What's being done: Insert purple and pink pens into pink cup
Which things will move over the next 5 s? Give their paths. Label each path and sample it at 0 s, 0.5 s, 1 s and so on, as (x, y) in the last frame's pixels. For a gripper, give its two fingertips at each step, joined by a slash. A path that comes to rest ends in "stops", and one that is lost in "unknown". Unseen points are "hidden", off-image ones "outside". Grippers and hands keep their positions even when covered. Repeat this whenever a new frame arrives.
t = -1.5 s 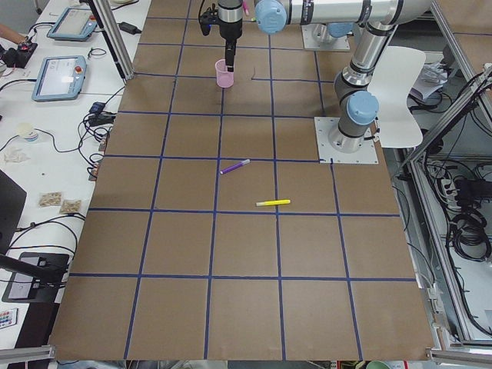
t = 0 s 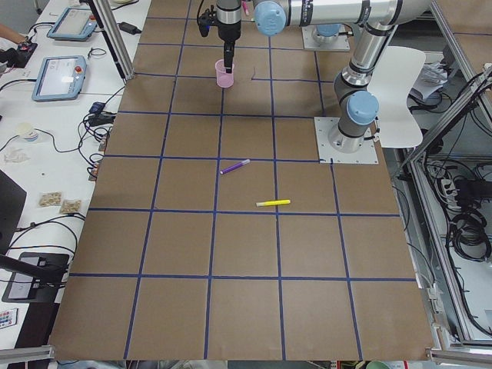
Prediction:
pink pen: (246, 8) (246, 8) (246, 8) (246, 8) (246, 8) (246, 8) (246, 8) (246, 8) (241, 5) (234, 3) (229, 3)
left gripper: (228, 73)/(228, 68) (228, 73)/(228, 68) (228, 72)/(228, 68) (228, 76)/(228, 72) (225, 92)/(226, 87) (223, 107)/(224, 102) (222, 126)/(224, 121) (222, 155)/(226, 150) (224, 166)/(228, 161) (226, 174)/(229, 169) (227, 180)/(230, 176)

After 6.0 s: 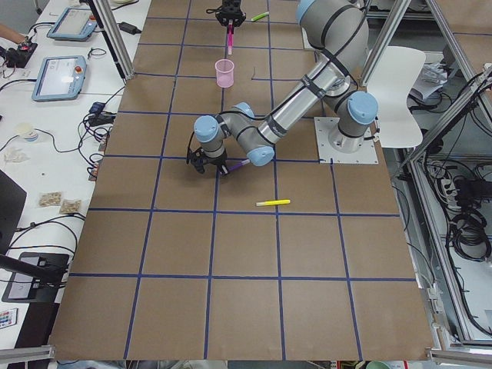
purple pen: (234, 166) (228, 163) (224, 155) (221, 145) (214, 122) (205, 95) (209, 77) (215, 61) (218, 57) (219, 59) (220, 62)
pink pen: (230, 39) (225, 52) (225, 61) (227, 69) stops
left gripper: (224, 175)/(225, 171) (217, 171)/(220, 167) (211, 163)/(214, 159) (207, 153)/(209, 149) (199, 128)/(202, 124) (191, 98)/(193, 93) (195, 78)/(197, 74) (202, 61)/(203, 58) (205, 56)/(207, 53) (207, 58)/(209, 55) (209, 60)/(211, 56)
right gripper: (228, 30)/(232, 30) (224, 42)/(228, 42) (220, 47)/(228, 47) (217, 48)/(230, 49) outside outside outside outside outside outside outside

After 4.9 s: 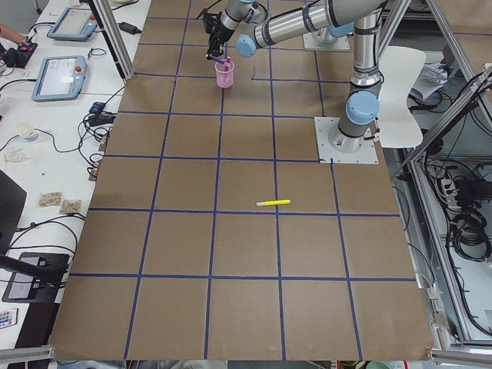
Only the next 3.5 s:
purple pen: (220, 62) (221, 66) (222, 71) stops
left gripper: (208, 59)/(211, 56) (210, 61)/(213, 58) (211, 64)/(215, 60) (213, 66)/(217, 63) (215, 71)/(218, 66) (217, 75)/(219, 70) (222, 77)/(223, 72) (235, 74)/(235, 69)

